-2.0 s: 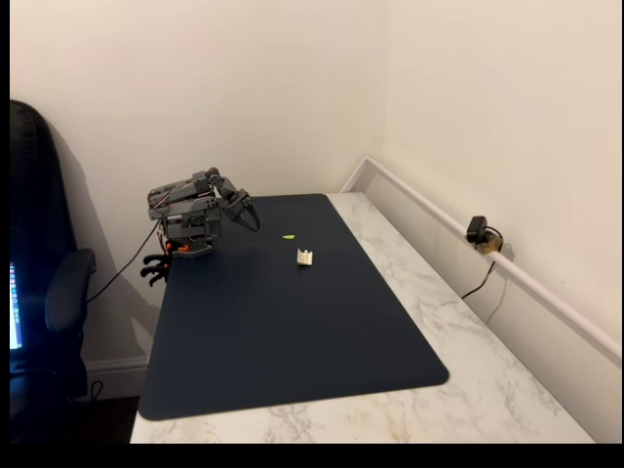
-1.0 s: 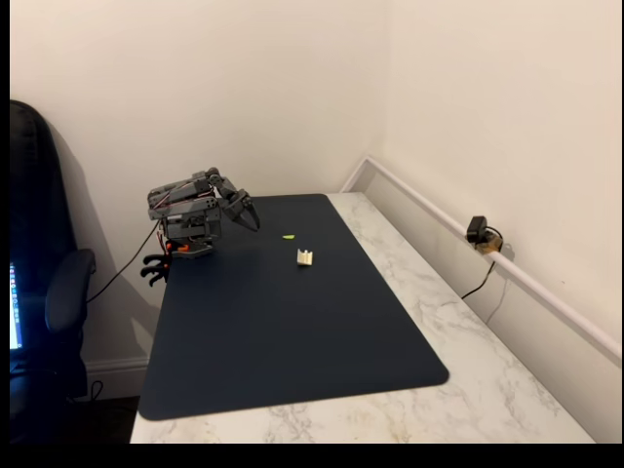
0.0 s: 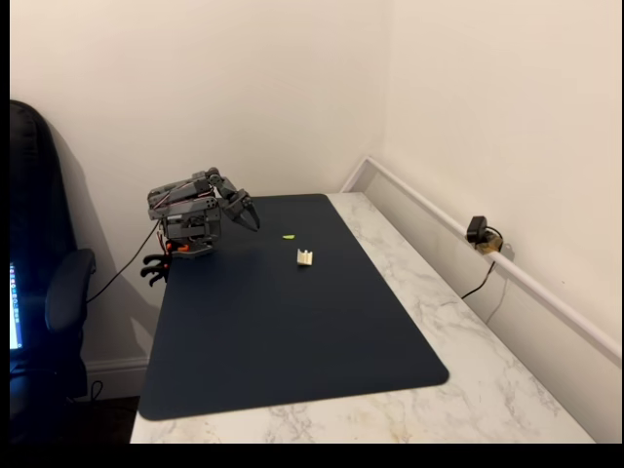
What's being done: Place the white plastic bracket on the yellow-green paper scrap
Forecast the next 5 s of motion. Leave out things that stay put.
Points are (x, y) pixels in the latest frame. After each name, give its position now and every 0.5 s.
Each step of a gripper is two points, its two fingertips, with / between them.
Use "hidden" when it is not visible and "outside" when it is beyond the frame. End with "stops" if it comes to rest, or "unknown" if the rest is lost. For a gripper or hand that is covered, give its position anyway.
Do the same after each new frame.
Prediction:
white plastic bracket: (304, 257) (304, 257) (304, 257) (304, 257) (304, 257) (304, 257) (304, 257) (304, 257) (300, 257) (301, 251) (300, 230)
grey robot gripper: (256, 231)/(259, 229) (262, 210)/(265, 207) (273, 201)/(277, 199) (280, 210)/(288, 208) (289, 224)/(307, 222) (295, 238)/(322, 236) (294, 249)/(323, 245) (293, 257)/(322, 253) (292, 261)/(311, 259) (293, 256)/(309, 253) (293, 235)/(307, 232)

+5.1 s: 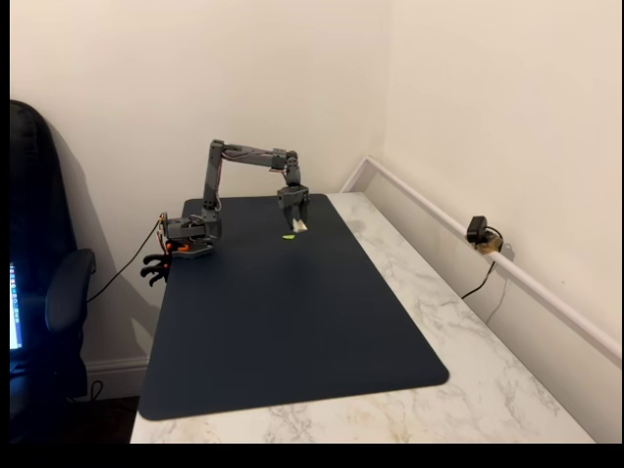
white plastic bracket: (299, 225) (298, 223) (292, 228) (287, 232) stops
grey robot gripper: (293, 231)/(306, 227) (293, 229)/(303, 223) (286, 233)/(295, 227) (282, 236)/(293, 230) (281, 231)/(293, 224) (283, 214)/(286, 212) (276, 218)/(279, 216) (266, 225)/(269, 223) (259, 228)/(262, 226) stops

